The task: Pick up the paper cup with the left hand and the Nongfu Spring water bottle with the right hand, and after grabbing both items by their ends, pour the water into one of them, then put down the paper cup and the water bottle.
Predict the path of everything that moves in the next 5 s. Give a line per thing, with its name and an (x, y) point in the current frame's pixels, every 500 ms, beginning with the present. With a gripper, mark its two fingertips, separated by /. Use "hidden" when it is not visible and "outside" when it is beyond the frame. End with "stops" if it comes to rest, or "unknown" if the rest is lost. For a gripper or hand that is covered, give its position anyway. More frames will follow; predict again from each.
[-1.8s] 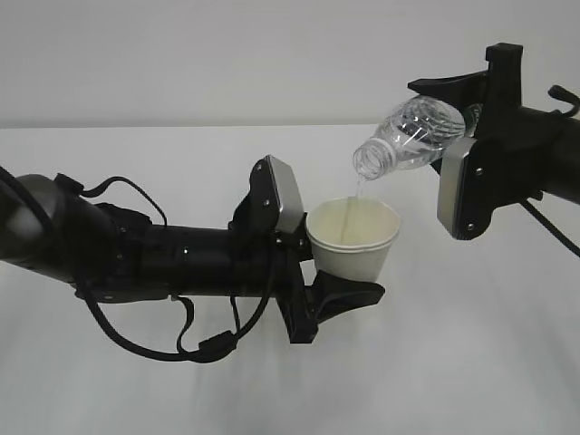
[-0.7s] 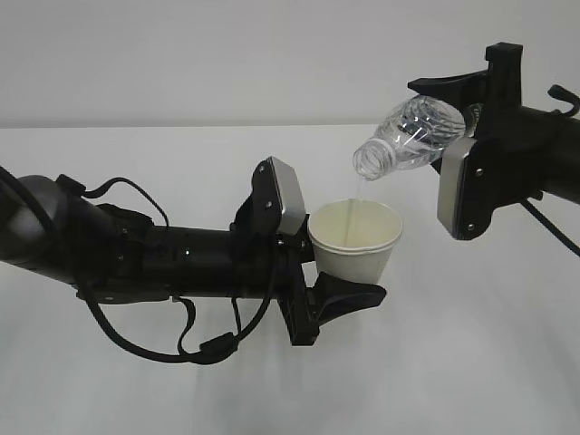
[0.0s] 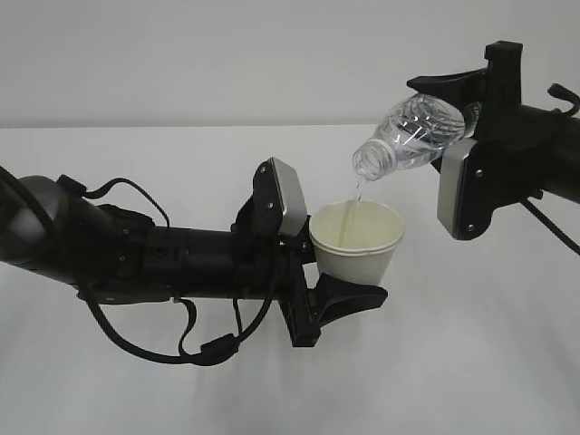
robot's right gripper: (412, 133)/(414, 87) (411, 131)/(414, 85) (411, 131)/(414, 85) (411, 131)/(414, 84) (411, 131)/(414, 85) (411, 131)/(414, 85) (412, 129)/(415, 83) (414, 125)/(417, 79) stops

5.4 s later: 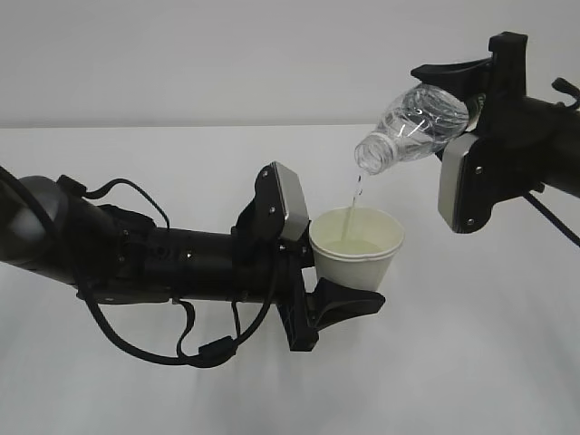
robot's left gripper: (363, 262)/(378, 299) (363, 262)/(378, 299) (363, 263)/(378, 299) (362, 259)/(378, 294) (361, 255)/(377, 290) stops
robot's right gripper: (416, 122)/(419, 77) (417, 121)/(420, 75) (417, 121)/(420, 75) (417, 117)/(421, 70) (417, 112)/(421, 65) stops

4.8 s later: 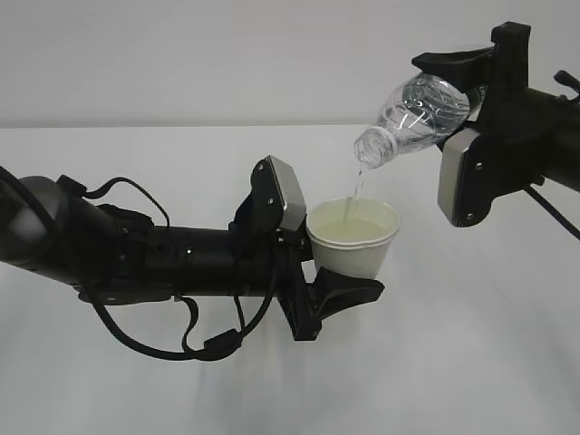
white paper cup: (352, 242) (352, 242) (350, 238) (348, 234) (347, 233) (346, 232) stops
clear water bottle with green label: (429, 109) (430, 108) (432, 105) (438, 96) (448, 82) (459, 69) (477, 62) (499, 62) (513, 64) (520, 73) (518, 96)
robot's left gripper: (360, 253)/(377, 287) (360, 253)/(377, 287) (359, 249)/(376, 281) (357, 244)/(376, 276) (354, 244)/(373, 275) (352, 244)/(371, 274) stops
robot's right gripper: (417, 111)/(420, 65) (417, 111)/(421, 65) (416, 111)/(422, 63) (414, 108)/(425, 59) (417, 102)/(435, 52) (426, 88)/(454, 40) (442, 94)/(477, 53) (461, 83)/(503, 51) (475, 84)/(519, 60) (481, 86)/(526, 69) (478, 112)/(520, 99)

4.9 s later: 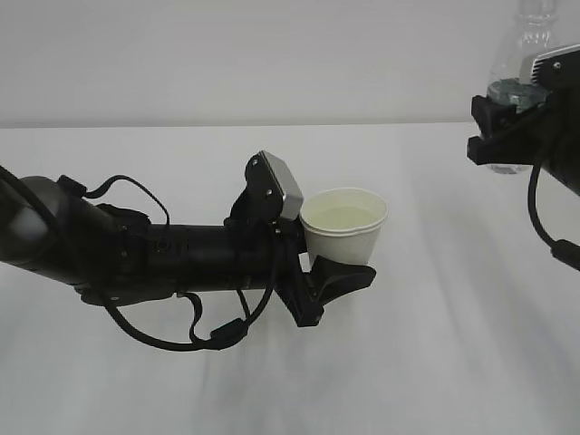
white paper cup: (343, 231) (341, 227) (339, 222) (335, 215) (335, 215) (335, 214) (334, 214) (334, 214) (333, 212) (329, 204) (309, 190)
clear water bottle with green label: (520, 92) (507, 120) (499, 143) (496, 162) (485, 172) (480, 178) (477, 182) (476, 184) (475, 185) stops
robot's left gripper: (349, 244)/(369, 273) (349, 244)/(369, 273) (343, 232)/(365, 259) (340, 228)/(363, 254) (340, 228)/(362, 254) (341, 228)/(362, 254) (340, 227)/(362, 253) (340, 227)/(362, 253) (340, 227)/(362, 253) (337, 222)/(360, 247) (328, 208)/(352, 230)
robot's right gripper: (480, 106)/(523, 93) (466, 134)/(506, 123) (458, 159)/(497, 151) (462, 171)/(500, 165) (454, 180)/(490, 175) (448, 190)/(483, 186) (446, 189)/(482, 186) (442, 197)/(486, 191) (453, 189)/(501, 184) (459, 196)/(509, 189) (478, 197)/(531, 189)

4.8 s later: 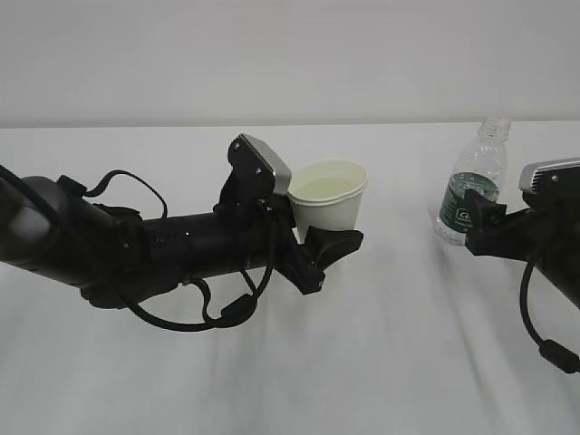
white paper cup: (327, 200) (290, 179) (240, 156) (191, 142) (164, 136) (127, 130) (89, 130) (75, 152) (68, 160) (63, 168) (66, 184)
robot's left gripper: (333, 215)/(357, 239) (311, 198)/(335, 219) (247, 170)/(271, 185) (198, 157)/(223, 168) (171, 151)/(197, 161) (134, 145)/(160, 154) (95, 144)/(123, 150) (79, 167)/(108, 170) (64, 172)/(94, 174) (61, 179)/(92, 181) (63, 191)/(93, 192)
robot's right gripper: (469, 201)/(520, 193) (486, 190)/(541, 181) (498, 182)/(555, 173) (508, 178)/(567, 169) (529, 171)/outside (533, 179)/outside (532, 181)/outside (532, 183)/outside stops

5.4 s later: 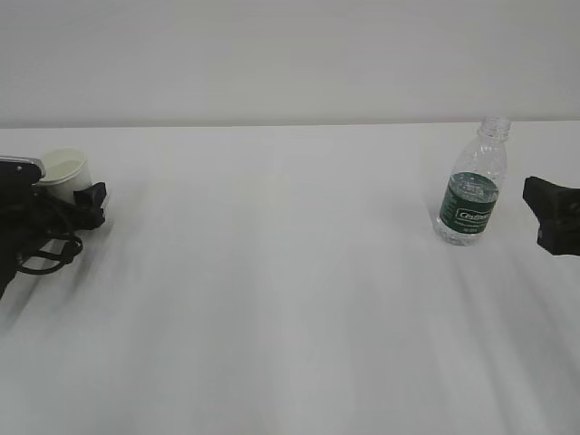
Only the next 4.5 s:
robot's left gripper: (61, 186)/(98, 189) (55, 182)/(96, 185) (44, 195)/(86, 198) (21, 188)/(66, 191) outside/(41, 149) outside/(5, 104) outside outside outside outside
robot's right gripper: (530, 190)/outside (530, 191)/outside (530, 191)/outside (532, 187)/outside (549, 170)/outside (563, 164)/outside outside outside outside outside

